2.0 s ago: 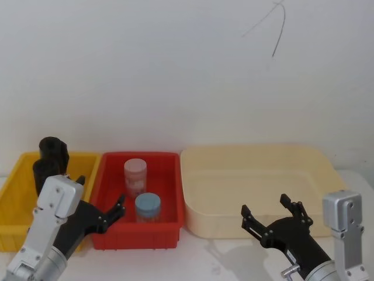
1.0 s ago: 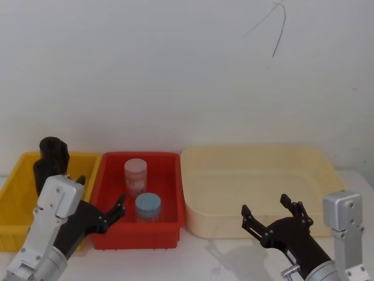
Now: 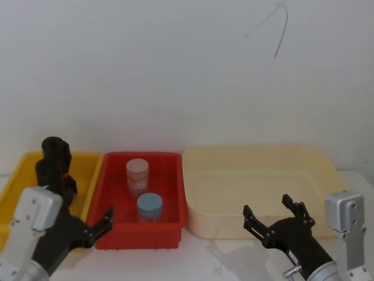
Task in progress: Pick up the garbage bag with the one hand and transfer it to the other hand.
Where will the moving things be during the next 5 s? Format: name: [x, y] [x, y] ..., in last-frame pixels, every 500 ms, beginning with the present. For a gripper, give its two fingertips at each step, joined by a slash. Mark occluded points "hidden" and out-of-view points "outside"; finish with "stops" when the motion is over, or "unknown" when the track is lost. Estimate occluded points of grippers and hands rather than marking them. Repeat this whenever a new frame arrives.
black garbage bag roll: [53, 194] [53, 194] [53, 194] [53, 194] [53, 194] [53, 194] [58, 178] [70, 141] [105, 136] [143, 153] [164, 164]
robot's left gripper: [77, 190]/[115, 208] [44, 187]/[84, 202] [28, 181]/[68, 193] [28, 175]/[68, 186] [36, 171]/[71, 182] [45, 172]/[65, 178] [50, 162]/[66, 167] [62, 114]/[76, 120] [98, 104]/[112, 111] [145, 124]/[156, 132] [169, 136]/[179, 144]
robot's right gripper: [245, 207]/[283, 195] [245, 207]/[283, 195] [245, 207]/[283, 195] [245, 207]/[283, 195] [245, 207]/[283, 195] [245, 207]/[283, 195] [245, 207]/[283, 195] [245, 207]/[283, 195] [240, 205]/[276, 192] [221, 197]/[253, 178] [197, 185]/[225, 164]

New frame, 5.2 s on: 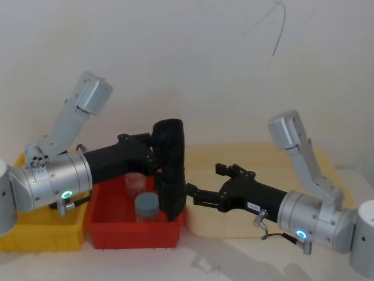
black garbage bag roll: [171, 168] [174, 170] [172, 172] [170, 172] [171, 173] [170, 173] [171, 172] [182, 164] [204, 156] [220, 178] [203, 190]
robot's left gripper: [173, 138]/[183, 146] [177, 140]/[186, 148] [178, 140]/[187, 149] [178, 141]/[188, 149] [179, 141]/[188, 149] [178, 141]/[188, 149] [178, 141]/[188, 149] [170, 136]/[191, 154] [136, 128]/[164, 146] [96, 125]/[128, 138] [80, 125]/[113, 136]
robot's right gripper: [189, 186]/[217, 166] [176, 190]/[202, 171] [162, 186]/[188, 171] [153, 190]/[180, 174] [151, 192]/[178, 176] [153, 186]/[173, 175] [155, 184]/[170, 176] [163, 177]/[178, 169] [188, 164]/[204, 159] [207, 163]/[229, 156] [205, 157]/[234, 147]

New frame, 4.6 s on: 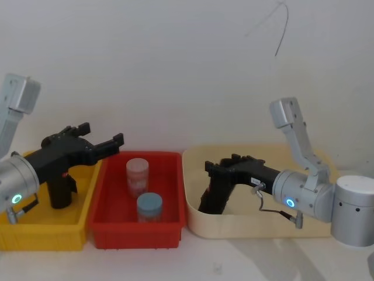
black garbage bag roll: [219, 189] [199, 190] stops
toothpick jar with blue lid: [149, 212] [149, 212] [149, 212] [149, 212] [149, 212] [149, 212] [149, 212] [149, 212] [149, 211] [148, 203] [149, 170]
robot's left gripper: [92, 125]/[124, 137] [78, 125]/[112, 136] [74, 124]/[108, 135] stops
robot's right gripper: [206, 163]/[231, 155] [206, 153]/[236, 144] [200, 138]/[231, 124] [167, 163]/[196, 140] [130, 207]/[156, 178] [120, 212]/[146, 182] [123, 210]/[147, 182] [130, 210]/[153, 183] [136, 213]/[157, 188] [139, 203]/[154, 186] [135, 169]/[151, 153]

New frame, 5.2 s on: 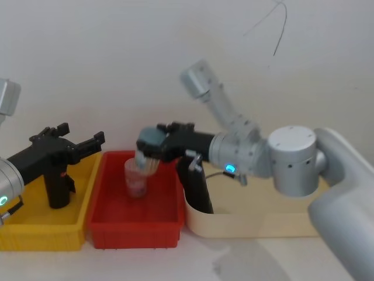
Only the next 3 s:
toothpick jar with blue lid: [150, 151] [188, 117] [217, 136] [222, 196] stops
robot's left gripper: [73, 125]/[106, 135] [73, 125]/[106, 135] [73, 125]/[106, 135] [73, 125]/[106, 135] [82, 125]/[115, 136] [91, 125]/[123, 136] [93, 125]/[126, 137]
robot's right gripper: [139, 144]/[157, 128] [178, 106]/[198, 94] [207, 126]/[227, 115] [215, 138]/[244, 123] [193, 146]/[224, 129] [175, 151]/[208, 133] [170, 152]/[202, 134]

